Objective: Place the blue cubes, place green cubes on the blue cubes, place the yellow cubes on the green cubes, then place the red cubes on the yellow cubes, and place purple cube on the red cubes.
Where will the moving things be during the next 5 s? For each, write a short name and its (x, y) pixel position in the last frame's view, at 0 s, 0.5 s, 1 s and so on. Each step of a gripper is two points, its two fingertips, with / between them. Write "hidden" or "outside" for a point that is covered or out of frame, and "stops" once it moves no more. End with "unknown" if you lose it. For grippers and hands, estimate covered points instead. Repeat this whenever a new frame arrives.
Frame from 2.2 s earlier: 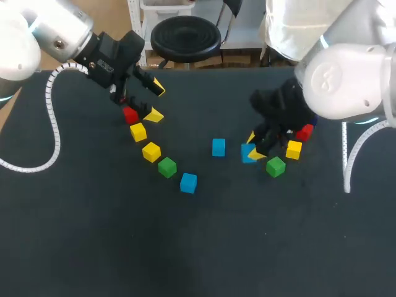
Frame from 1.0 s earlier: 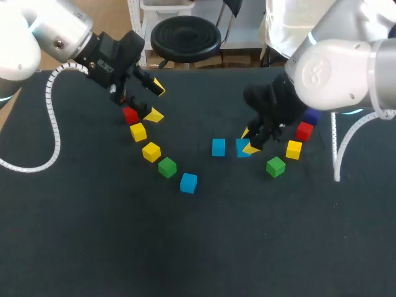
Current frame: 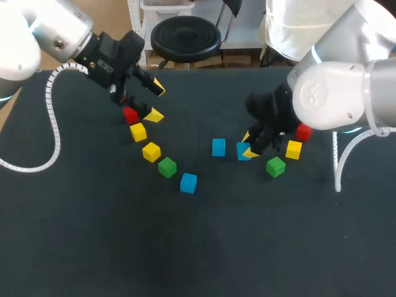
robot's right gripper: (247, 155)/(246, 146) (244, 153)/(243, 144) (243, 151)/(242, 142) stops

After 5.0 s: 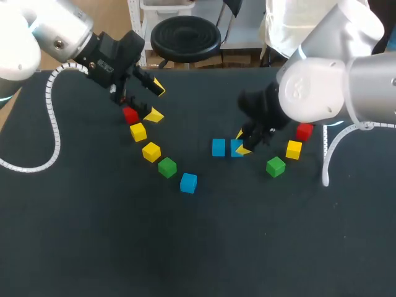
robot's left gripper: (162, 93)/(160, 117) (162, 93)/(160, 117) (162, 93)/(160, 117) (162, 93)/(160, 117) (162, 93)/(160, 117) (162, 93)/(160, 117) (162, 93)/(160, 117) (162, 93)/(160, 117) (163, 95)/(160, 120) (168, 133)/(157, 159) (168, 134)/(157, 160)
robot's right gripper: (240, 152)/(239, 143) (242, 158)/(240, 136) (250, 155)/(247, 129) (274, 157)/(270, 129) (287, 157)/(281, 128) (296, 159)/(289, 128) (300, 158)/(293, 127) stops

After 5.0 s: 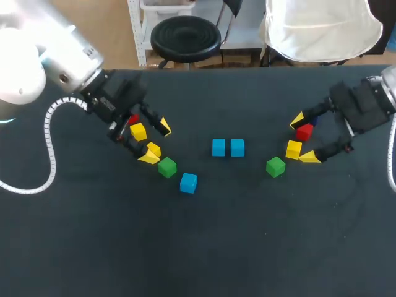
robot's left gripper: (168, 134)/(157, 160) (176, 146)/(165, 171) (180, 159)/(172, 186) (187, 164)/(177, 191) (192, 167)/(181, 194) (200, 161)/(191, 189) (193, 166)/(186, 195) (191, 167)/(187, 197) stops

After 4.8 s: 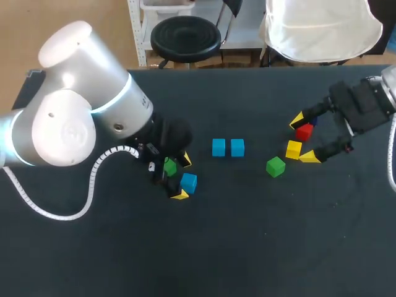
blue cube: (189, 183) (189, 183) (189, 183) (189, 183) (189, 182) (191, 181) (194, 176) (200, 167) (203, 160) (203, 155) (202, 153)
robot's left gripper: (188, 166)/(185, 196) (188, 167)/(186, 196) (186, 167)/(184, 196) (187, 173)/(186, 192) (188, 172)/(186, 190) (189, 175)/(188, 185) (192, 166)/(192, 176) (201, 156)/(200, 166) (202, 156)/(200, 165) (202, 156)/(200, 165) (197, 146)/(199, 156)

